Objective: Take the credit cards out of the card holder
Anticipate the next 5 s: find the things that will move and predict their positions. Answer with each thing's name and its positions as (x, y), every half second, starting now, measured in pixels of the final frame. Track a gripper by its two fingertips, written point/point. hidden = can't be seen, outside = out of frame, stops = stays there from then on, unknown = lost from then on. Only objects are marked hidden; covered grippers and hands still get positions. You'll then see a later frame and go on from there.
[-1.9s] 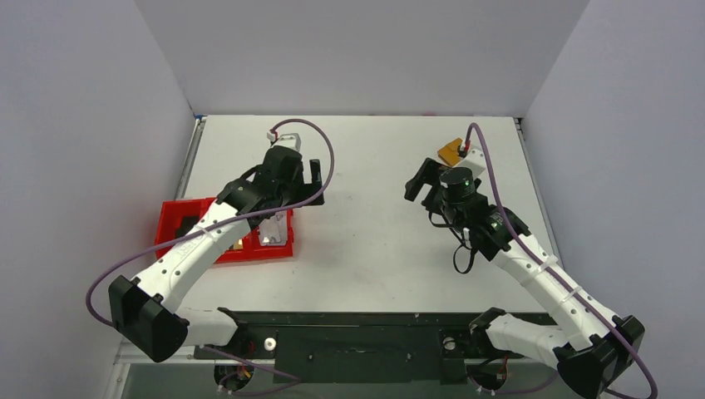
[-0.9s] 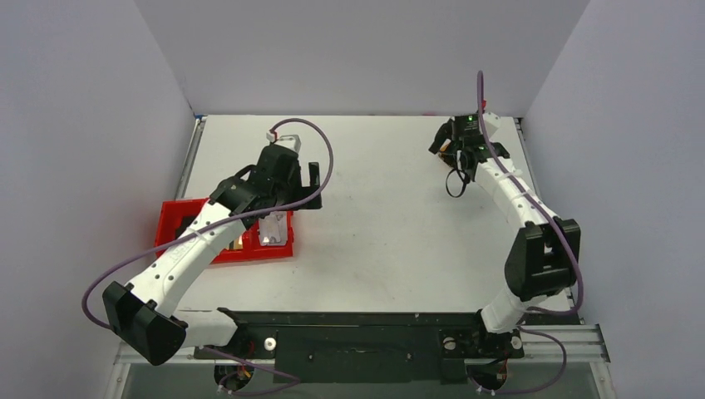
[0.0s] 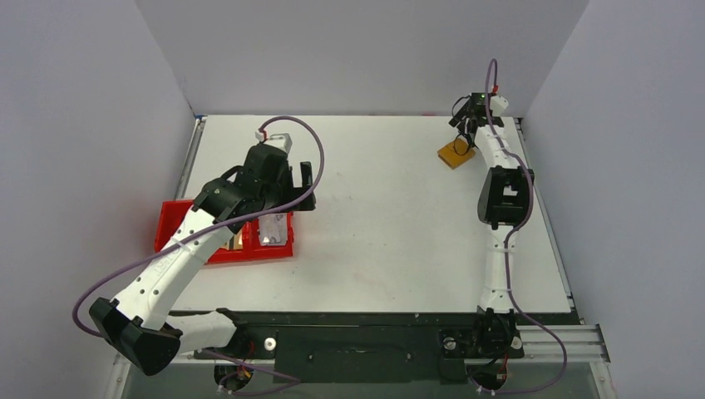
orange card holder: (456, 153) (453, 154) (435, 170) (401, 205) (381, 230) (379, 236) (378, 240) (378, 241) (378, 243) (374, 247) (371, 251)
robot's left gripper: (277, 201)/(314, 199) (279, 199)/(316, 197) (281, 199)/(318, 196) (285, 204)/(320, 201) (290, 225)/(324, 221) (320, 239)/(352, 240) (346, 237)/(370, 238) (361, 244)/(367, 244) (365, 252)/(370, 251) (361, 253)/(365, 253) (352, 239)/(360, 239)
robot's right gripper: (456, 127)/(473, 140) (450, 132)/(462, 144) (438, 152)/(448, 161) (397, 188)/(411, 193) (376, 219)/(398, 219) (396, 238)/(417, 244) (387, 238)/(401, 246) (381, 230)/(393, 239) (382, 233)/(392, 238) (384, 237)/(386, 238) (378, 243)/(380, 244)

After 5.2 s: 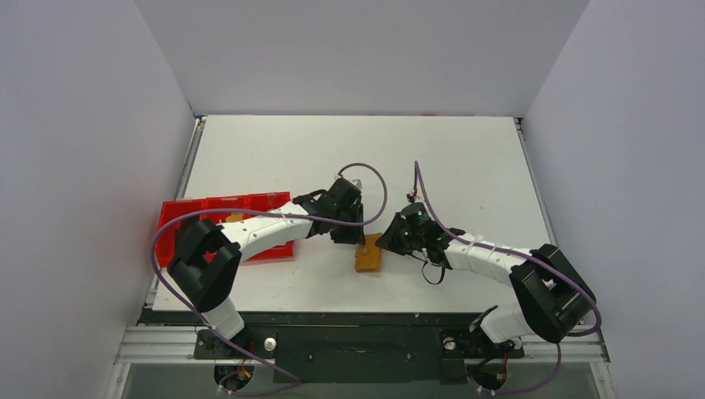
robot's left gripper: (356, 242)/(364, 242) (357, 248)/(366, 248) (358, 249)/(365, 250) (358, 248)/(359, 248) (345, 246)/(346, 246) (340, 247)/(342, 247) (335, 251)/(336, 251) (342, 241)/(343, 241) (360, 233)/(361, 233) (326, 242)/(328, 241) (315, 259)/(317, 259)
robot's right gripper: (377, 243)/(379, 244) (372, 240)/(375, 241) (371, 242)/(374, 243) (371, 242)/(374, 243) (374, 246)/(385, 249) (362, 248)/(382, 249) (343, 256)/(365, 251) (354, 252)/(377, 249) (374, 237)/(396, 241) (370, 244)/(385, 247) (370, 246)/(383, 249)

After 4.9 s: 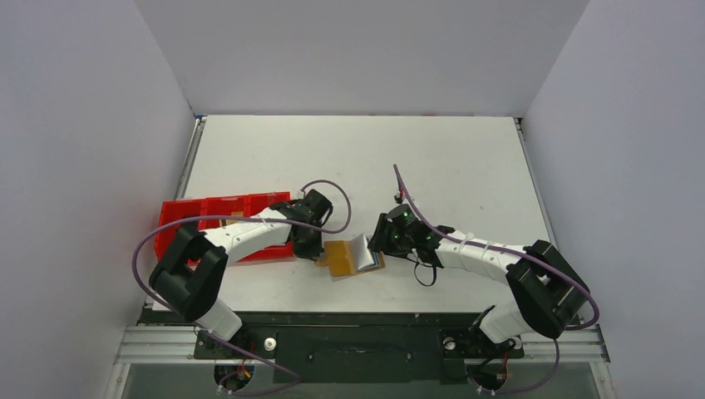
orange card holder: (355, 257) (363, 257) (369, 256) stops
robot's left gripper: (314, 258)/(316, 258) (327, 256)/(328, 256) (328, 255)/(330, 255) (321, 242)/(331, 242) (328, 242)/(334, 242) (348, 246)/(352, 246) (370, 246)/(375, 246) (373, 246)/(377, 245) (347, 255)/(348, 255) stops
robot's right gripper: (369, 245)/(382, 248) (370, 246)/(380, 248) (360, 245)/(375, 249) (341, 249)/(356, 253) (337, 244)/(353, 250) (349, 227)/(364, 235) (380, 229)/(394, 236) (383, 247)/(386, 249) (380, 247)/(388, 251) (381, 247)/(384, 248) (378, 241)/(381, 242)

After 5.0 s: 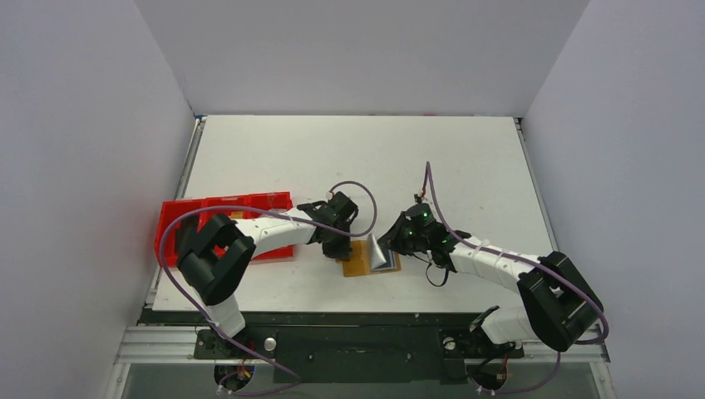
robot's left gripper: (347, 259)/(349, 258) (348, 258)/(349, 258) (354, 242)/(355, 242) (349, 255)/(350, 255) (350, 256)/(351, 256) (362, 252)/(364, 252) (364, 258)/(367, 258) stops
robot's right gripper: (378, 241)/(380, 242) (362, 253)/(363, 254) (359, 256)/(360, 257) (360, 254)/(361, 255) (382, 243)/(392, 247) (386, 251)/(395, 253) (384, 256)/(389, 257) stops

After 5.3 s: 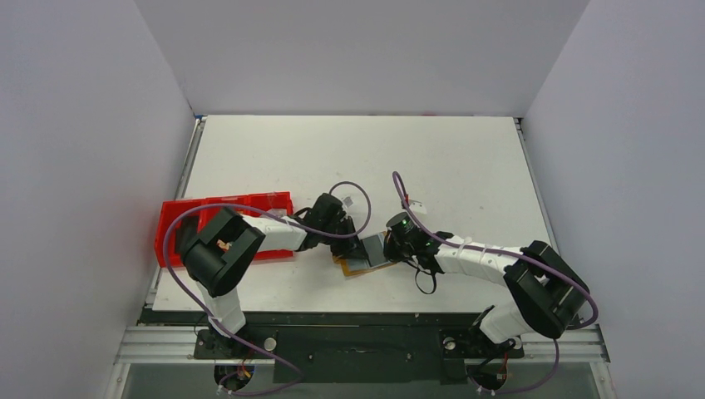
black credit card: (373, 250) (373, 249) (370, 250) (367, 251) (364, 252) (358, 254) (355, 254) (354, 253) (352, 250) (348, 246) (354, 229)
robot's left gripper: (366, 256)/(368, 256) (365, 255)/(366, 255) (364, 255)/(365, 255) (362, 256)/(363, 256) (358, 257)/(359, 257) (352, 257)/(353, 257) (348, 260)/(349, 260) (346, 256)/(348, 255) (345, 254)/(346, 254) (341, 249)/(342, 249) (348, 232)/(349, 232)
robot's right gripper: (385, 250)/(387, 251) (385, 249)/(387, 249) (386, 248)/(388, 249) (386, 249)/(388, 249) (390, 251)/(392, 252) (391, 251)/(393, 252) (393, 255)/(396, 256) (379, 249)/(386, 250) (366, 254)/(370, 254) (366, 250)/(372, 251) (363, 223)/(374, 227)

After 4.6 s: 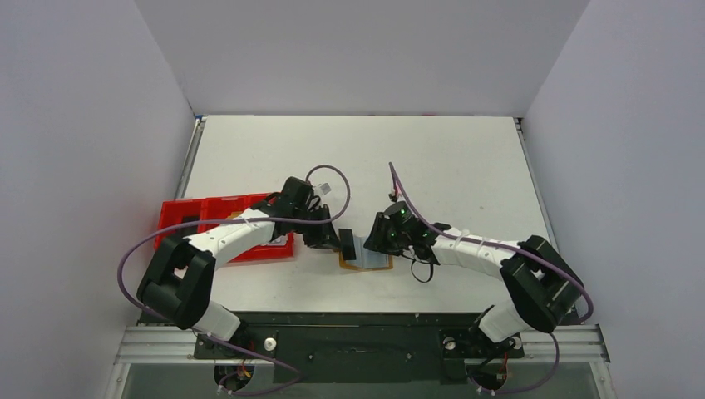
black credit card: (347, 245) (357, 223) (359, 217) (356, 215) (351, 217) (348, 219) hidden hidden hidden hidden hidden
robot's left gripper: (341, 247)/(342, 247) (349, 227)/(350, 227) (351, 222)/(352, 221) (350, 224)/(354, 220) (350, 215)/(350, 215) (344, 221)/(345, 220) (288, 207)/(289, 207) (208, 217)/(210, 217) (173, 227)/(175, 226) (177, 228)/(179, 228) (174, 228)/(185, 225)
robot's right gripper: (366, 244)/(376, 247) (363, 225)/(373, 229) (361, 220)/(365, 223) (359, 216)/(359, 217) (353, 218)/(354, 219) (357, 216)/(371, 226) (373, 223)/(395, 232) (376, 229)/(401, 235) (378, 232)/(404, 238) (380, 236)/(407, 241) (382, 237)/(408, 242)

